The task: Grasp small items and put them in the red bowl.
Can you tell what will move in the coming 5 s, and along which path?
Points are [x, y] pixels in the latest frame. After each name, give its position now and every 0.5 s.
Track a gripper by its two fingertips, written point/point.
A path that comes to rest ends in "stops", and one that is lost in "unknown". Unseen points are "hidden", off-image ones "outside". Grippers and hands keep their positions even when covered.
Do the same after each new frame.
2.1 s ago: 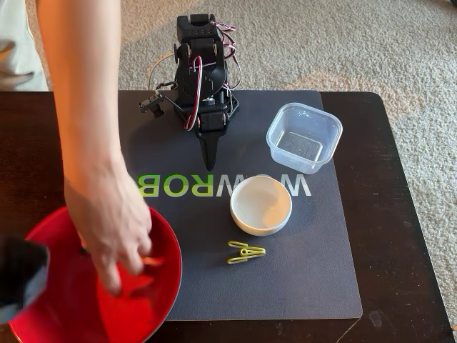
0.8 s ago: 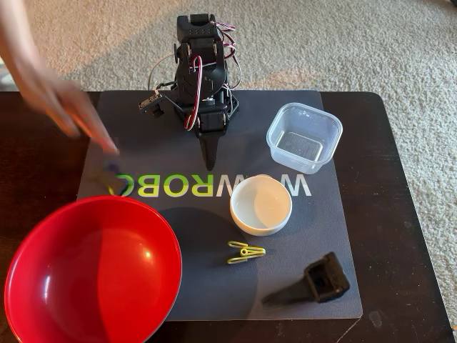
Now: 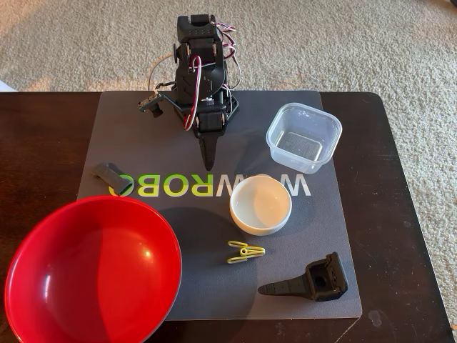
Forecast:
clear plastic container: [304, 138] [316, 132] [327, 127] [338, 121] [339, 121] [340, 121] [264, 143] [169, 170] [73, 197] [61, 252] [95, 273]
black robot gripper: [208, 170]/[208, 165] [239, 155]/[233, 156] [269, 141]/[257, 147] [300, 126]/[281, 139] [304, 130]/[289, 140] [309, 135]/[296, 142] [246, 147]/[238, 151] [166, 162]/[163, 162] [85, 176]/[88, 173] [82, 215]/[84, 207] [154, 185]/[144, 176]

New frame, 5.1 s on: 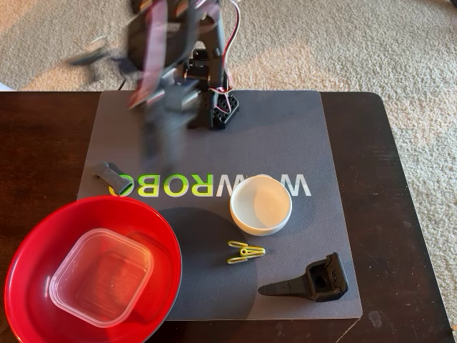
clear plastic container: [101, 277] [101, 277] [101, 277] [101, 277] [101, 277] [101, 277] [99, 283] [96, 289] stops
small white bowl: [261, 206] [261, 206] [261, 206] [261, 204] [262, 182] [138, 205] [98, 254] [99, 292] stops
black robot gripper: [169, 179]/[156, 170] [255, 189]/[226, 178] [257, 199]/[232, 191] [241, 198]/[233, 196] [238, 174]/[230, 170] [136, 188]/[136, 181] [83, 230]/[91, 207] [78, 250]/[90, 215] [131, 193]/[133, 172] [115, 187]/[121, 168] [111, 183]/[116, 169]

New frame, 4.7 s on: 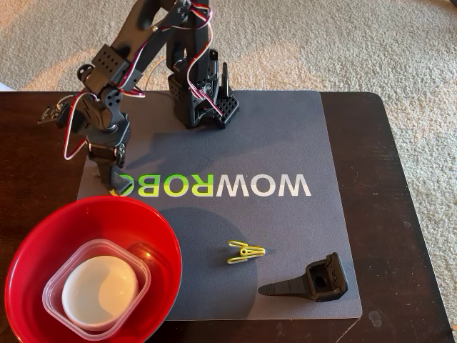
small dark gray plastic piece: [113, 178] [114, 170] [166, 154] [127, 185] [61, 251] [111, 292] [110, 297] stops
yellow clip: [245, 252] [245, 252] [245, 252] [245, 252] [245, 252] [245, 252] [245, 252] [242, 251] [204, 251] [164, 235] hidden
black robot gripper: [109, 190]/[116, 171] [111, 178]/[116, 168] [173, 159]/[174, 152] [138, 191]/[138, 184] [69, 261]/[74, 251] [96, 252]/[101, 226] [201, 241]/[192, 219] [237, 249]/[226, 230] [235, 254]/[230, 248] [217, 241]/[209, 232] [194, 245]/[176, 226]

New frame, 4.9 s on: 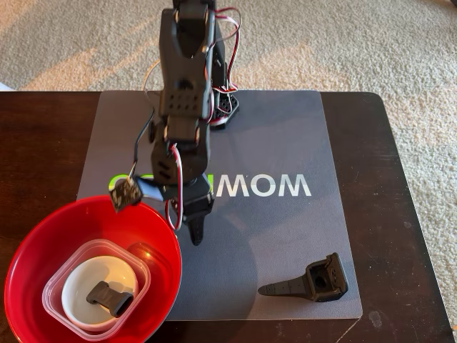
yellow clip: hidden hidden hidden hidden [183, 194] [112, 209] [77, 236] [89, 251] stops
black spare gripper jaw: [314, 282] [314, 282] [314, 282] [314, 282] [314, 282] [314, 282] [314, 282] [314, 282] [314, 279] [315, 274] [305, 263]
black robot gripper: [196, 245]/[179, 226] [186, 243]/[168, 227] [176, 237]/[160, 226] [177, 211]/[171, 207] [203, 186]/[196, 184] [133, 206]/[129, 201] [144, 213]/[133, 204] [244, 223]/[221, 208] [328, 249]/[297, 234] [385, 244]/[342, 239] [359, 248]/[326, 244]

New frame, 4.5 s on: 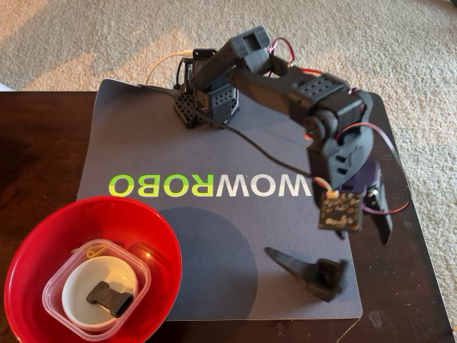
black spare gripper jaw: [315, 274] [305, 263] [295, 251] [241, 231] [73, 202] [58, 217] [109, 234] [101, 251] [84, 274] stops
black robot gripper: [385, 244]/[342, 239] [359, 248]/[326, 244] [332, 253]/[311, 248] [260, 245]/[250, 239] [71, 215]/[76, 205] [53, 233]/[59, 222] [96, 265]/[102, 242] [107, 264]/[113, 230] [196, 210]/[194, 187] [221, 206]/[216, 184] [215, 210]/[212, 190]

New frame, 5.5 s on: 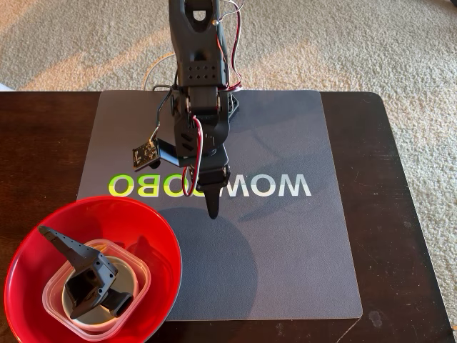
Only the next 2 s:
black robot gripper: [214, 219]/[211, 198] [213, 205]/[211, 199] [210, 210]/[210, 204] [210, 215]/[209, 205] [211, 226]/[210, 214]

